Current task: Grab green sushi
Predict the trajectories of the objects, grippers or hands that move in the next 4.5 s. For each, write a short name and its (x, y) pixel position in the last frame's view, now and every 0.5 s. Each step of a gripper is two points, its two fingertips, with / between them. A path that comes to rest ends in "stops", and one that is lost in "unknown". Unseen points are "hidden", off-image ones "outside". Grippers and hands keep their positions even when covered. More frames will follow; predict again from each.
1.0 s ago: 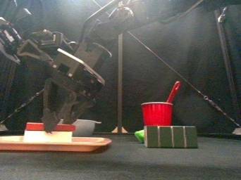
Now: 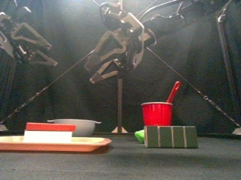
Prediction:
left gripper: (50, 47)/(56, 64) (51, 49)/(56, 65) (58, 52)/(62, 65) (57, 58)/(60, 70) (52, 66)/(53, 77) (35, 87)/(39, 97) (25, 124)/(32, 121) (24, 134)/(29, 127) (28, 141)/(32, 133) (32, 145)/(35, 136)
right gripper: (87, 69)/(92, 82) (99, 45)/(100, 63) (108, 33)/(106, 53) (118, 29)/(114, 50) (127, 27)/(122, 48) (129, 26)/(124, 47) (129, 26)/(123, 48) (129, 28)/(123, 50) (129, 30)/(123, 51) (128, 31)/(122, 52)

